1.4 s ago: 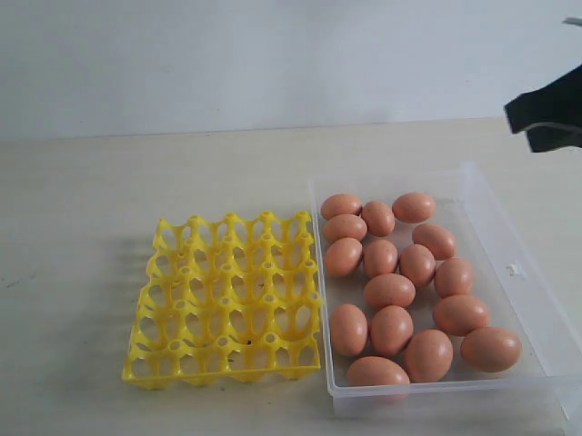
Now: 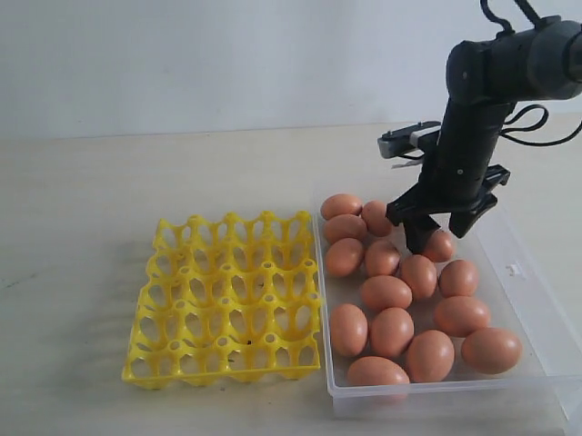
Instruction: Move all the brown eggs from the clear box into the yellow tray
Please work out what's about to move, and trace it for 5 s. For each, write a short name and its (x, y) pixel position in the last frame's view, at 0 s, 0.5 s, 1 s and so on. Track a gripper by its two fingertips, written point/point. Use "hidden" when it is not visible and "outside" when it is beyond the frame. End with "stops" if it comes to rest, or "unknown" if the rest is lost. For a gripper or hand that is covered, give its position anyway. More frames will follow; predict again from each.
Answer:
brown egg: (436, 245) (400, 187) (313, 172) (192, 185) (164, 204) (164, 214) (165, 222) (165, 229) stops
brown egg: (418, 276) (416, 276) (416, 276) (416, 276) (416, 276) (416, 276) (416, 276) (416, 276) (416, 276) (416, 276) (406, 255)
brown egg: (458, 280) (456, 279) (455, 279) (455, 279) (455, 279) (455, 279) (455, 279) (455, 279) (455, 279) (455, 279) (469, 286)
robot's right gripper: (414, 251)/(456, 234) (410, 238)/(440, 227) (236, 131)/(265, 114) (147, 201)/(173, 175) (148, 226)/(175, 204) (143, 235)/(169, 213) (145, 162)/(163, 149) (369, 92)/(369, 92) (395, 267)/(440, 260) (393, 254)/(438, 249) (394, 283)/(433, 277)

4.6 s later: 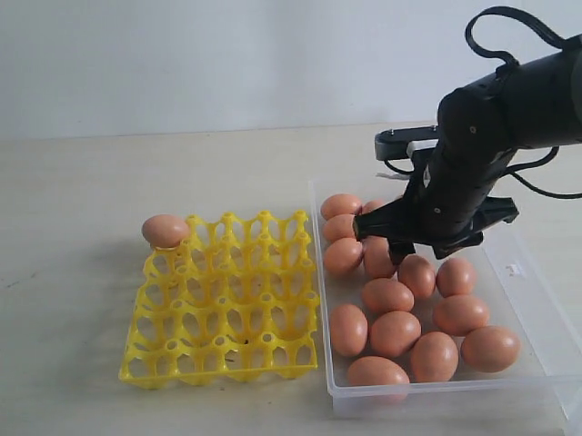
brown egg: (416, 276) (399, 243) (312, 168) (228, 156) (201, 191) (205, 215) (207, 225) stops
brown egg: (489, 349) (495, 354) (498, 357) (498, 357) (498, 357) (498, 357) (498, 357) (498, 357) (500, 358) (502, 359) hidden
brown egg: (455, 279) (471, 288) (474, 293) (474, 293) (474, 293) (474, 293) (474, 293) (474, 293) (475, 293) (477, 293) (466, 293)
brown egg: (460, 314) (463, 321) (464, 324) (464, 323) (464, 323) (464, 323) (464, 323) (464, 323) (463, 326) (461, 330) (439, 317)
brown egg: (433, 357) (439, 360) (438, 359) (433, 356) (431, 354) (431, 354) (431, 354) (431, 354) (429, 360) (426, 369) (426, 369)
brown egg: (387, 296) (386, 302) (384, 302) (382, 295) (381, 292) (381, 292) (381, 292) (381, 292) (381, 292) (381, 292) (376, 287)
robot's right gripper: (392, 258)/(436, 253) (394, 281)/(433, 274) (281, 114)/(319, 107) (193, 176)/(228, 163) (182, 206)/(215, 193) (186, 223)/(222, 209) (217, 159)/(227, 154) (446, 192)/(447, 192) (447, 289)/(483, 258) (452, 303)/(478, 276) (279, 130)/(314, 112)

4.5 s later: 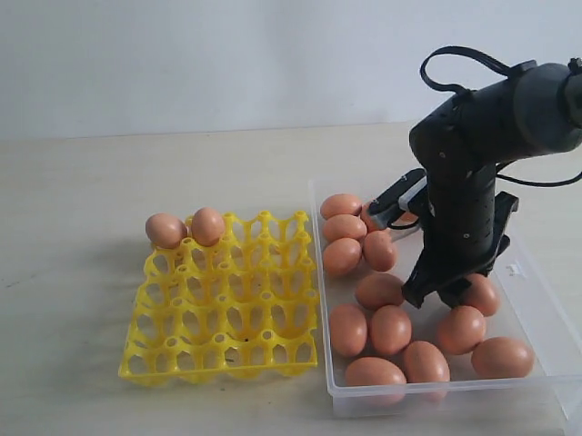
brown egg: (502, 359) hidden hidden hidden (248, 224) stops
brown egg: (477, 293) (466, 293) (455, 292) (450, 290) (448, 290) (448, 291) (448, 292) (426, 261) (389, 209) (332, 156) (312, 182)
brown egg: (461, 330) (439, 317) (417, 304) (413, 302) (414, 302) (414, 302) (414, 302) (416, 305) (421, 310) stops
brown egg: (381, 292) (376, 287) (372, 282) stops
robot's right gripper: (452, 303)/(478, 276) (279, 130)/(314, 112) (218, 154)/(253, 144) (213, 205)/(244, 194) (211, 206)/(251, 192) (333, 149)/(333, 149) (410, 231)/(467, 216) (415, 281)/(462, 267) (426, 294)/(468, 282) (288, 139)/(325, 134) (249, 195)/(283, 189)

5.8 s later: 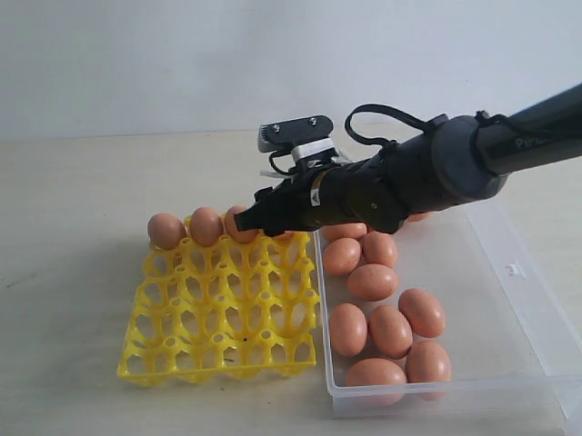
brown egg: (422, 312) (422, 312) (422, 312) (408, 286) (384, 243) (268, 175) (171, 178) (152, 219) (158, 256) stops
robot's right gripper: (256, 213)/(293, 202) (344, 178)/(372, 168) (403, 284)/(459, 270) (387, 305)/(436, 291) (394, 304)/(434, 293) (224, 129)/(265, 117) (137, 202)/(175, 188) (126, 217)/(162, 208) (127, 227)/(166, 220) (393, 203)/(402, 200) (407, 350)/(460, 338)

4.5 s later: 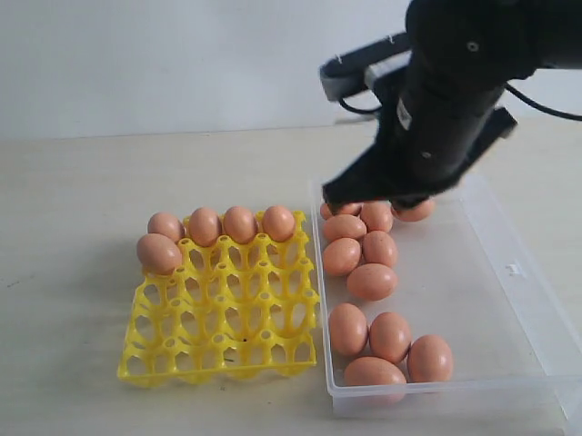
brown egg: (430, 361) (430, 361) (440, 365) (357, 311) (275, 256) (192, 202) (201, 252) stops
brown egg: (390, 337) (390, 337) (389, 331) (387, 322) (384, 313) (382, 304) (382, 304) (382, 304) (392, 306) stops
robot's right gripper: (393, 203)/(402, 200) (407, 350)/(460, 338) (407, 364)/(457, 355) (359, 265)/(403, 258) (209, 158)/(248, 148) (167, 208)/(203, 199) (165, 232)/(206, 221) (255, 175)/(278, 168) (370, 310)/(408, 283) (363, 305)/(403, 272) (388, 322)/(401, 262)

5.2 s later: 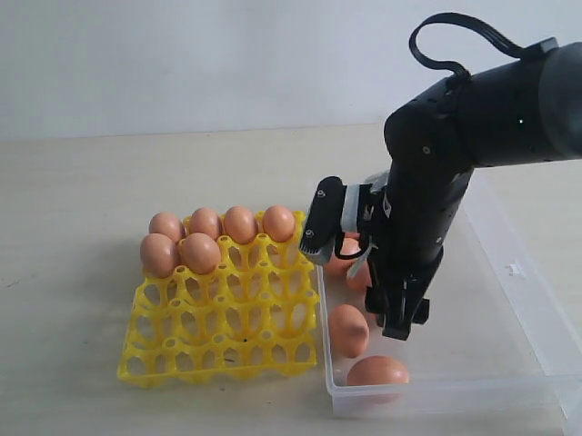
brown egg: (391, 304) (342, 216) (293, 128) (226, 184) (224, 215) (234, 233) (245, 251) stops
brown egg: (368, 276) (366, 274) (365, 272) (365, 272) (365, 272) (365, 272) (365, 272) (365, 272) (370, 273) (384, 275) (385, 270)
brown egg: (377, 379) (375, 378) (372, 377) (372, 372) (372, 374) (370, 370) stops
robot's right gripper: (387, 323)/(393, 262) (382, 328)/(384, 287) (279, 155)/(311, 123) (209, 202)/(245, 186) (206, 229)/(242, 214) (248, 193)/(262, 187) (373, 243)/(375, 233) (387, 294)/(366, 243) (374, 311)/(351, 264) (354, 247)/(354, 247) (379, 223)/(385, 209)

